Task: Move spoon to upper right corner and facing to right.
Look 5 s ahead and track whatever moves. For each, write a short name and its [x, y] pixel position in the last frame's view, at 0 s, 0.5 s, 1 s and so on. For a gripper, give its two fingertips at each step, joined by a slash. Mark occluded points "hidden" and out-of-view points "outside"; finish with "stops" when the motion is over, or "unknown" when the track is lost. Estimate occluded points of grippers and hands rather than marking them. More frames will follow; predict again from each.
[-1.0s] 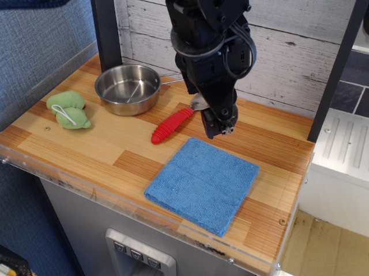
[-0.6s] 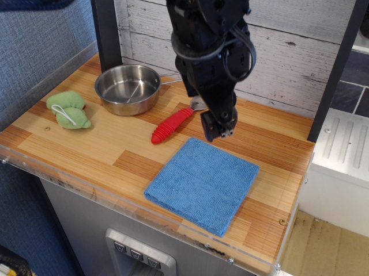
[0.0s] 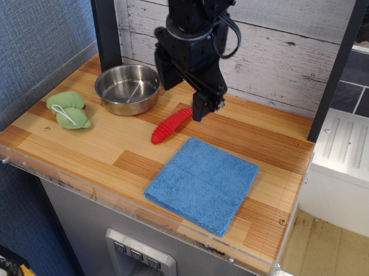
spoon with red handle: [181, 114] [181, 114] [183, 114] [181, 114] [180, 113] [187, 116] [190, 110] [198, 94] [199, 81] [229, 94] [253, 108]
black robot gripper: [167, 89]/[197, 120] [161, 94]/[198, 118] [145, 112]/[179, 134] [136, 125]/[168, 143] [153, 128]/[178, 140] [160, 130]/[179, 140] [161, 120]/[179, 132] [166, 102]/[175, 111] [170, 82]/[168, 91] [202, 90]/[198, 100] [229, 101]/[224, 110]

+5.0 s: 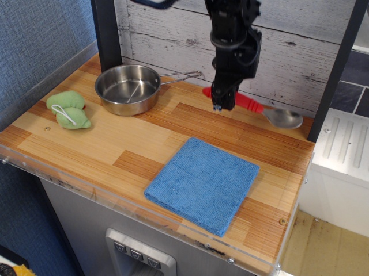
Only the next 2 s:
spoon with red handle: [253, 108] [255, 122] [253, 125] stops
black robot gripper: [229, 101]/[224, 110] [232, 115]/[227, 125] [235, 113]/[224, 132] [227, 92]/[217, 112] [220, 71]/[210, 93]

